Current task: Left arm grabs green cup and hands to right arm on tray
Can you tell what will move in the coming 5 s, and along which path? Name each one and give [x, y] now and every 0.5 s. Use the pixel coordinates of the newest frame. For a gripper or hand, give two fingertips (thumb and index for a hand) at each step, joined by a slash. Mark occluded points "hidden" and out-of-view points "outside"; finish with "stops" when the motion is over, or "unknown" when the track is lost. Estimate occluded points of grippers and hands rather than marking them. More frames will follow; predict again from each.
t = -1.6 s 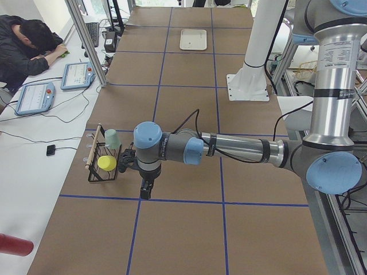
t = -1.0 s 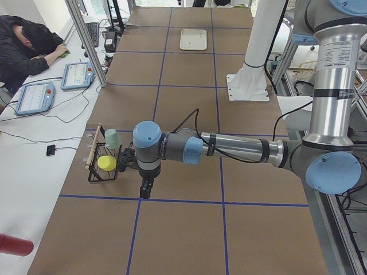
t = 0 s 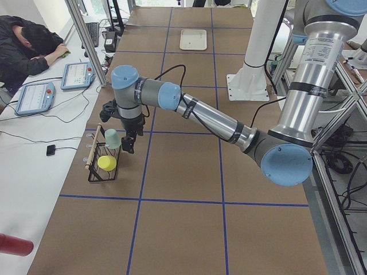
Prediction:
robot's left gripper: [132, 155]/[141, 139] [130, 134]/[138, 119] [126, 131]/[129, 115] [125, 131]/[126, 116] [120, 132]/[121, 119] [110, 135]/[111, 123] [109, 137]/[110, 125] [109, 138]/[111, 127] [109, 141]/[111, 130] stops

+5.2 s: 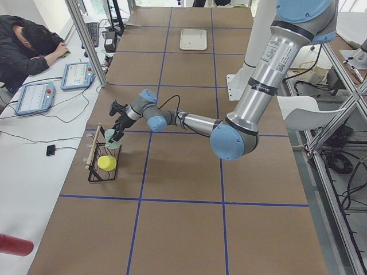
pale green cup: [112, 139] [112, 139] [112, 139] [110, 138] [110, 136] [109, 133] [109, 131] [108, 130] [107, 123] [107, 112] [113, 101]
hand on the left: [38, 56]/[31, 59] [38, 56]/[31, 59] [38, 56]/[31, 59] [38, 56]/[31, 59] [41, 54]/[36, 57] [44, 51]/[41, 56] [43, 50]/[40, 55] [37, 49]/[34, 56] [33, 51]/[31, 57] [32, 54]/[30, 58] [34, 55]/[30, 59]
robot's left gripper: [110, 142]/[112, 132] [109, 142]/[111, 132] [108, 142]/[110, 133] [106, 140]/[108, 133] [105, 138]/[106, 130] [105, 135]/[107, 127] [105, 132]/[107, 124] [104, 132]/[106, 123] [101, 127]/[104, 118] [101, 115]/[104, 106] [106, 107]/[106, 97]
robot's right gripper: [178, 5]/[177, 0] [178, 5]/[177, 0] [179, 5]/[177, 1] [179, 5]/[177, 1] [179, 5]/[177, 1] [179, 5]/[178, 1] [179, 5]/[178, 1] [179, 5]/[178, 1] [179, 5]/[177, 1] [176, 4]/outside [168, 5]/[167, 1]

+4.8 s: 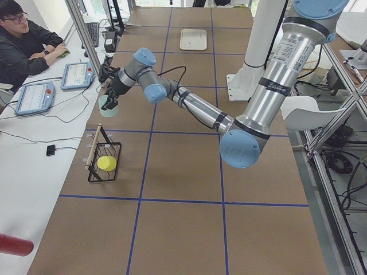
pale green cup: [108, 106] [121, 95] [134, 83] [147, 72] [154, 60] [161, 48] [166, 40] [170, 36] [173, 34] [175, 33] [177, 32]
hand on the left: [33, 55]/[29, 59] [34, 55]/[30, 59] [35, 55]/[31, 59] [36, 55]/[32, 59] [37, 55]/[32, 59] [37, 55]/[33, 59] [38, 56]/[34, 59] [40, 56]/[35, 59] [40, 55]/[36, 60] [43, 54]/[38, 59] [45, 52]/[41, 58]
robot's left gripper: [103, 110]/[104, 100] [117, 101]/[116, 90] [134, 92]/[130, 82] [148, 80]/[142, 70] [154, 64]/[147, 55] [160, 54]/[152, 46] [171, 48]/[162, 41] [174, 43]/[166, 37] [175, 41]/[166, 34] [176, 41]/[167, 34] [178, 41]/[170, 35]
robot's right gripper: [171, 4]/outside [164, 9]/[164, 5] [159, 20]/[160, 17] [157, 25]/[158, 24] [157, 26]/[159, 29] [163, 27]/[164, 35] [169, 28]/[169, 36] [176, 30]/[175, 38] stops

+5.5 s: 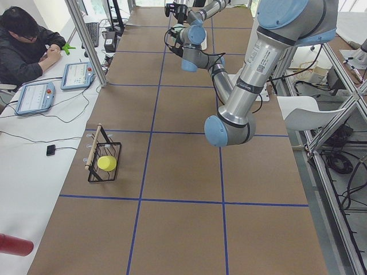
pale green cup: [179, 32] [180, 31] [182, 31] [183, 30] [182, 31] [181, 32] [180, 32] [180, 32] [172, 32] [163, 31] [168, 31]
robot's left gripper: [180, 41]/[171, 35] [181, 41]/[172, 35] [184, 39]/[175, 33] [184, 40]/[175, 34] [184, 40]/[175, 34] [184, 40]/[175, 35] [185, 42]/[174, 35] [186, 43]/[173, 34] [185, 44]/[173, 35] [183, 48]/[172, 37] [181, 58]/[172, 45]
robot's right gripper: [178, 31]/[177, 38] [178, 32]/[177, 38] [178, 32]/[177, 38] [178, 33]/[177, 38] [178, 34]/[177, 37] [178, 33]/[178, 36] [178, 35]/[178, 35] [177, 35]/[177, 35] [171, 34]/[170, 34] [162, 31]/[162, 31] [158, 30]/[158, 30]

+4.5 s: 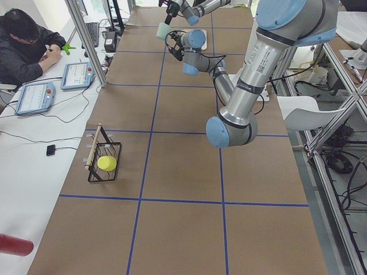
pale green cup: [163, 31] [168, 31] [174, 32] [178, 32] hidden hidden hidden hidden [192, 36] stops
robot's left gripper: [183, 48]/[172, 37] [180, 59]/[172, 46] [177, 67]/[171, 53] [170, 75]/[166, 62] [167, 80]/[163, 67] [166, 85]/[163, 72] [165, 87]/[163, 74] [165, 87]/[162, 74] [162, 89]/[159, 76] [152, 102]/[153, 90] [149, 130]/[154, 116]
robot's right gripper: [162, 31]/[162, 31] [158, 30]/[158, 30] [166, 29]/[166, 29] [177, 29]/[177, 28] [183, 30]/[183, 30] [187, 31]/[186, 31] [189, 31]/[189, 31] [190, 32]/[188, 30] [190, 27]/[187, 24] [185, 11]/[181, 7] [184, 2]/outside

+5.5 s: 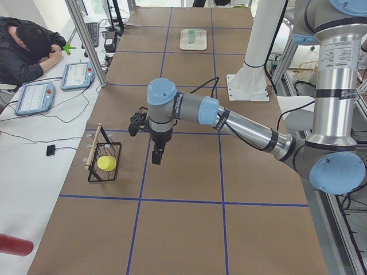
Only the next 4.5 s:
robot's left gripper: [159, 165]/[164, 146] [168, 187]/[171, 167] [174, 200]/[176, 180] stops

